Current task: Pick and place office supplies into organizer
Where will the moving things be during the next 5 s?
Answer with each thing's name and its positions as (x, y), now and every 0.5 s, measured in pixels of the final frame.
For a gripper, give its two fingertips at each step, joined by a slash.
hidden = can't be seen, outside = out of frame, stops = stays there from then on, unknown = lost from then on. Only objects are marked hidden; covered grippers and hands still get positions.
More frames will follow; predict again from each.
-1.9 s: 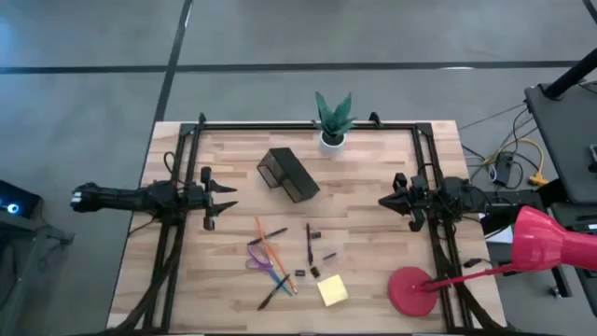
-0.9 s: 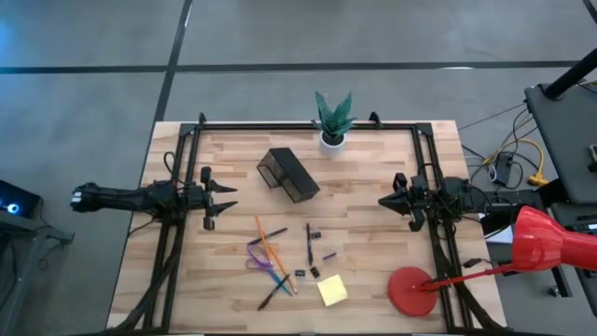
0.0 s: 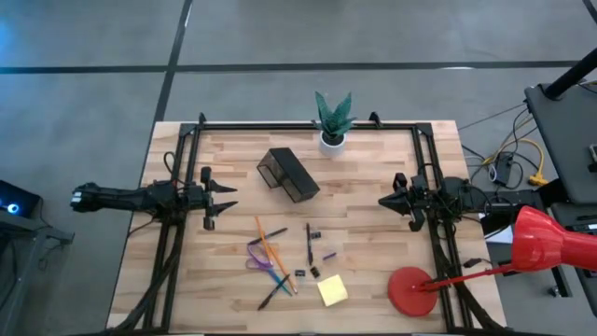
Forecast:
robot's left gripper: (237, 193)/(238, 203) (237, 193)/(238, 203) (237, 193)/(238, 203) (237, 193)/(238, 203) (218, 172)/(216, 181) (203, 155)/(199, 161) (219, 156)/(218, 161) (236, 185)/(241, 190) (249, 190)/(249, 190) (255, 188)/(255, 188) (262, 181)/(262, 181)
robot's right gripper: (378, 203)/(378, 202) (378, 203)/(378, 202) (377, 194)/(377, 194) (374, 200)/(374, 200) (372, 183)/(372, 183) (373, 178)/(373, 178) (372, 176)/(372, 176) (365, 170)/(365, 170) (348, 170)/(349, 170) (330, 174)/(330, 174) (314, 174)/(314, 174)

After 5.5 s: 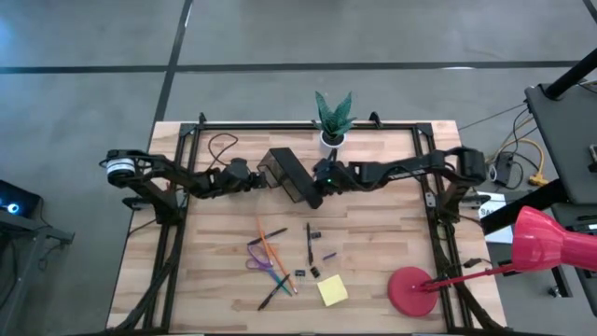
black mesh desk organizer: (288, 175) (291, 170) (296, 168) (302, 167) (301, 168) (295, 170) (288, 178) (280, 190) stops
robot's left gripper: (264, 177)/(264, 177) (268, 171)/(268, 171) (270, 169)/(270, 169) (276, 161)/(276, 161) (284, 169)/(284, 169) (289, 188)/(289, 188) (292, 201)/(292, 201) (291, 207)/(291, 207) (279, 195)/(279, 195) (249, 166)/(249, 166) (262, 160)/(262, 160)
robot's right gripper: (309, 186)/(310, 186) (303, 184)/(303, 184) (307, 190)/(307, 190) (317, 184)/(318, 184) (320, 167)/(320, 166) (310, 176)/(310, 175) (301, 194)/(301, 194) (300, 194)/(300, 193) (307, 177)/(307, 176) (304, 200)/(304, 200) (311, 216)/(312, 216)

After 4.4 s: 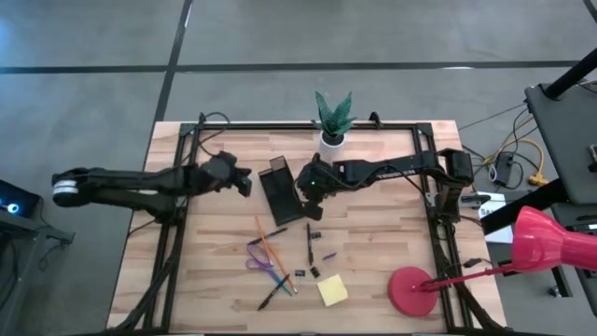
black mesh desk organizer: (281, 192) (281, 192) (282, 194) (284, 196) (290, 195) (294, 197) (297, 199) (303, 198) stops
robot's left gripper: (250, 169)/(250, 169) (261, 161)/(261, 161) (266, 169)/(266, 169) (261, 185)/(261, 185) (263, 193)/(263, 193) (260, 205)/(260, 205) (265, 194)/(265, 194) (273, 185)/(273, 185) (269, 192)/(269, 192) (262, 191)/(262, 191) (255, 193)/(255, 193)
robot's right gripper: (303, 196)/(303, 195) (311, 214)/(311, 213) (308, 220)/(308, 219) (304, 222)/(305, 221) (321, 197)/(322, 197) (330, 192)/(330, 191) (330, 187)/(330, 187) (332, 187)/(332, 186) (323, 194)/(323, 194) (297, 206)/(297, 206) (281, 202)/(281, 201)

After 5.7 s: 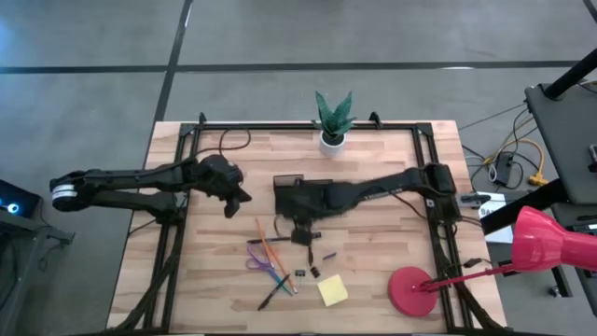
robot's left gripper: (251, 198)/(251, 198) (253, 204)/(253, 207) (250, 219)/(250, 223) (244, 213)/(245, 217) stops
robot's right gripper: (295, 219)/(295, 218) (324, 259)/(324, 258) (315, 240)/(315, 240) (317, 236)/(319, 225) (319, 235)/(318, 223) (317, 238)/(316, 226) (314, 240)/(315, 231) (315, 237)/(315, 234) (308, 228)/(309, 228) (281, 207)/(281, 206) (284, 201)/(284, 200)

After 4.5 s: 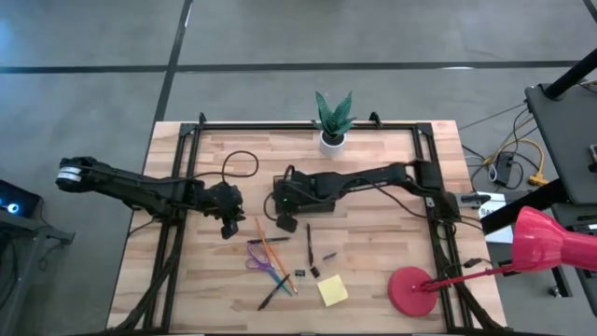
robot's right gripper: (281, 207)/(281, 206) (284, 201)/(284, 200) (280, 205)/(282, 202) (313, 255)/(312, 245) (314, 278)/(320, 273) (320, 271)/(330, 268) (316, 269)/(326, 266) (313, 269)/(320, 267) (316, 271)/(321, 269) (317, 269)/(317, 269) (296, 227)/(296, 226)

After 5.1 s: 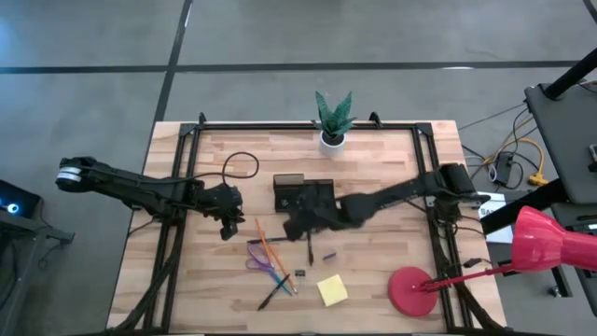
robot's right gripper: (294, 218)/(294, 217) (289, 202)/(289, 202) (291, 204)/(296, 202) (304, 258)/(302, 247) (304, 276)/(303, 265) (302, 278)/(302, 267) (300, 280)/(300, 269) (300, 280)/(300, 270) (300, 276)/(300, 271) (291, 241)/(291, 240) (298, 197)/(298, 197)

